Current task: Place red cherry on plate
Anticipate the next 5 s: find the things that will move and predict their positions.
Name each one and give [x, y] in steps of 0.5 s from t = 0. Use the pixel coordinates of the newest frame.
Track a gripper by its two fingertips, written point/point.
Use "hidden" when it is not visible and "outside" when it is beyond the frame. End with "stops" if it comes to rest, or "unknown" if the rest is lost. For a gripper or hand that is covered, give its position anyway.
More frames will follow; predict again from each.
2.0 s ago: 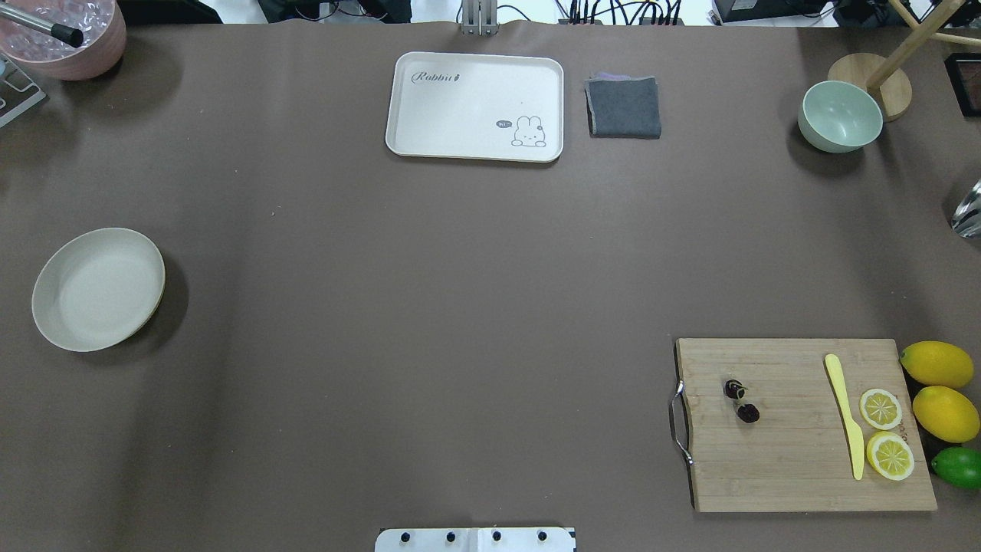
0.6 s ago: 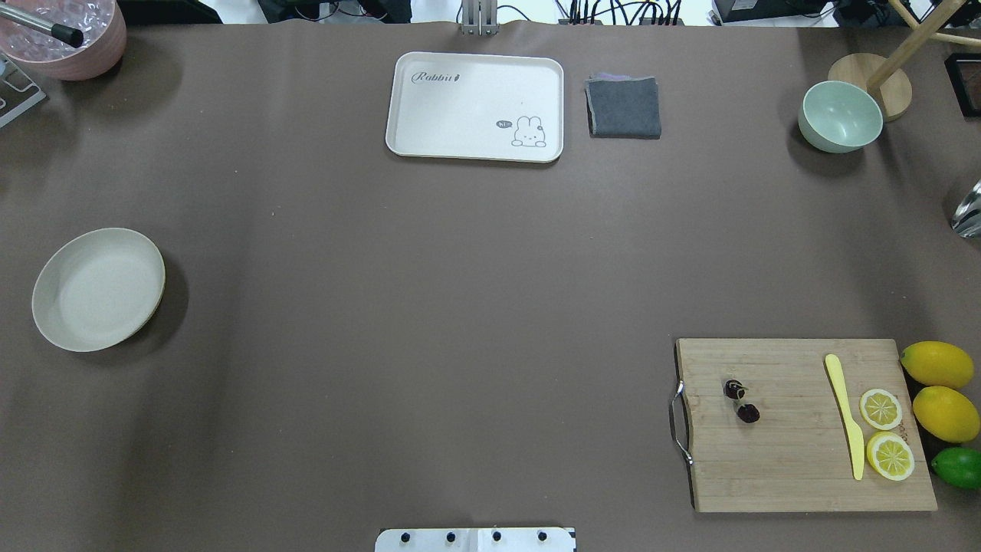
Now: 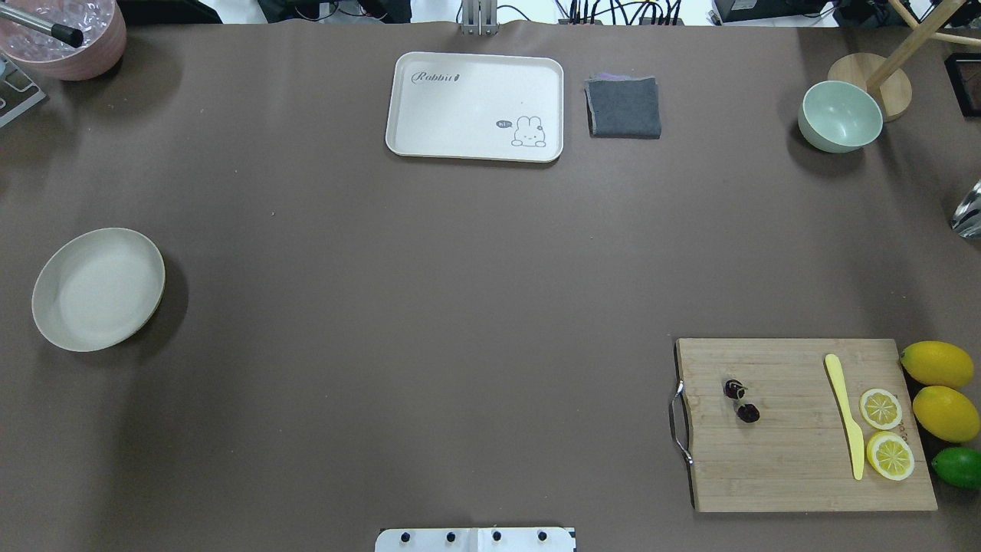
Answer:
round cream plate: [98, 288] [98, 288] [98, 288] [98, 288] [101, 290] [104, 291] [104, 294] [85, 317] [113, 291] [194, 215] [320, 187]
robot's left gripper: outside outside/[5, 262] [5, 252]/[40, 263] [29, 270]/[62, 282] [43, 276]/[74, 287] [52, 278]/[73, 288] [47, 293]/[56, 298] [44, 300]/[46, 301] [65, 276]/[66, 277] [122, 191]/[125, 191] [257, 169]/[260, 168]

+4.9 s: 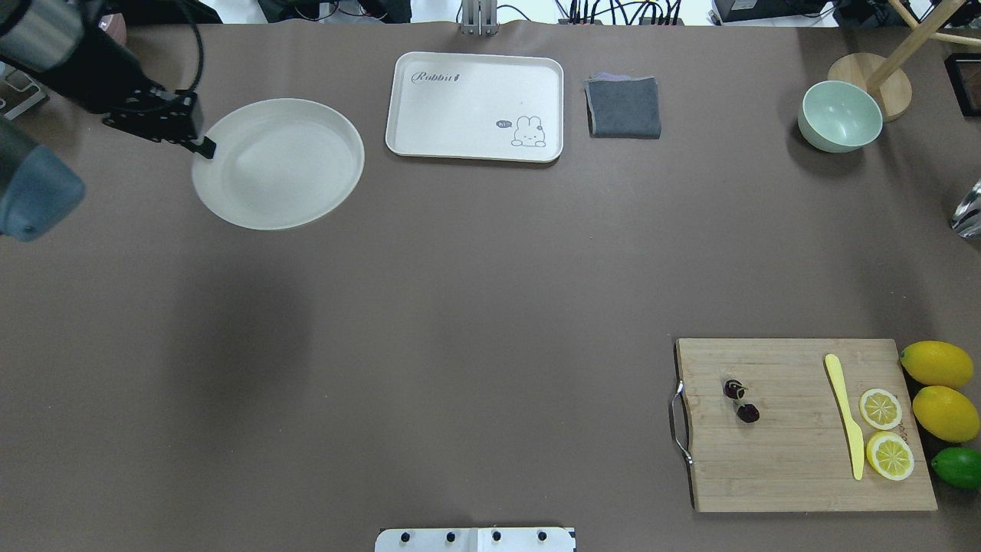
round cream plate: [277, 164] [413, 242] [460, 297] [472, 304] stops
robot's left gripper: [215, 156]/[217, 156] [345, 230]/[347, 230] [400, 293]/[403, 293] [411, 299]/[414, 299] [401, 293]/[422, 292] [325, 244]/[375, 244] [170, 216]/[219, 218] [41, 224]/[85, 230] [13, 226]/[55, 233] [7, 226]/[49, 232] [6, 223]/[48, 229]
robot's right gripper: outside outside outside outside outside outside outside [979, 198]/outside [824, 255]/[903, 258] [734, 306]/[807, 309] [722, 334]/[787, 336]

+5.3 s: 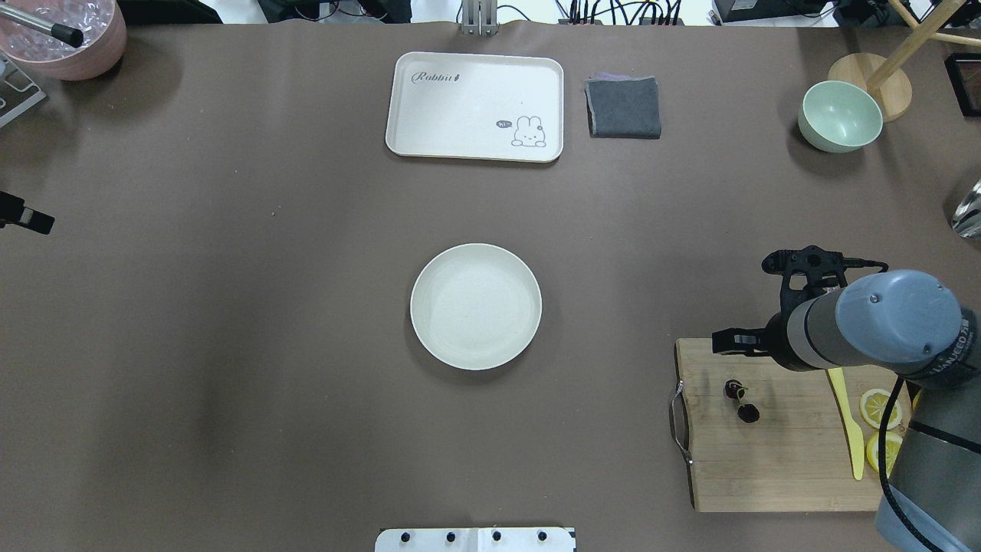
pair of dark red cherries: [742, 402] [742, 402] [742, 402] [742, 402] [742, 402] [741, 403] [736, 400] [754, 337] [783, 250] [750, 194] [635, 179]
robot's right gripper: [723, 347]/[785, 350] [715, 364]/[775, 367] [718, 379]/[778, 382] [722, 394]/[775, 397] [722, 402]/[763, 405] [722, 405]/[752, 408] [727, 406]/[743, 408] [735, 377]/[751, 379] [771, 276]/[788, 279] [781, 169]/[802, 173] [639, 159]/[659, 162]

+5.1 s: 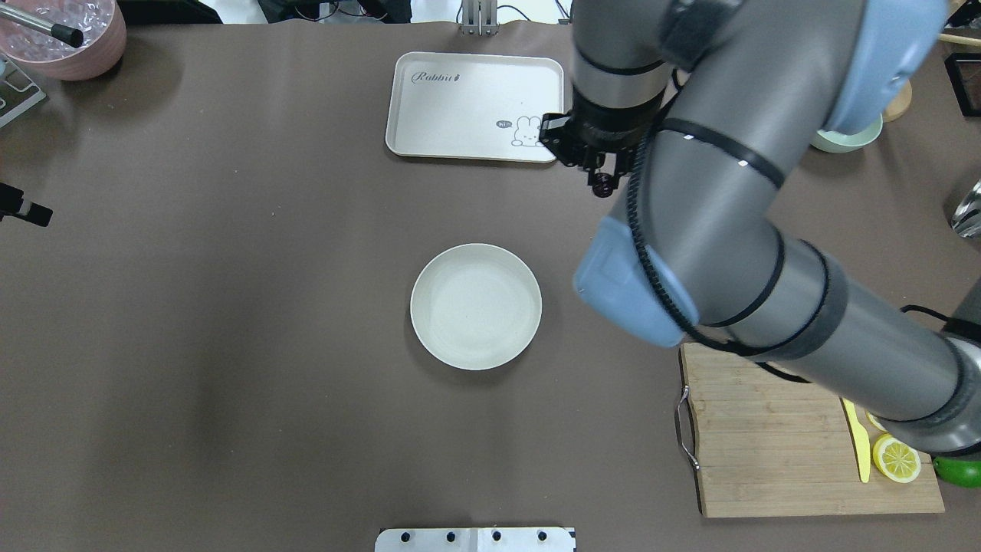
pair of dark red cherries: [602, 175] hidden hidden hidden hidden hidden [458, 299] stops
robot's left gripper: [2, 216]/[46, 220] outside/[42, 219] outside/[41, 219] outside/[41, 219] outside/[42, 219] outside/[43, 220] outside/[43, 222] [4, 220]/[49, 222] outside/[16, 222] outside outside
robot's right gripper: [593, 180]/[612, 182] [488, 266]/[504, 268] [470, 292]/[484, 294] [465, 304]/[480, 306] [445, 294]/[490, 299] [443, 255]/[505, 264] [600, 178]/[678, 184] [827, 154]/[911, 150] [968, 190]/outside outside outside

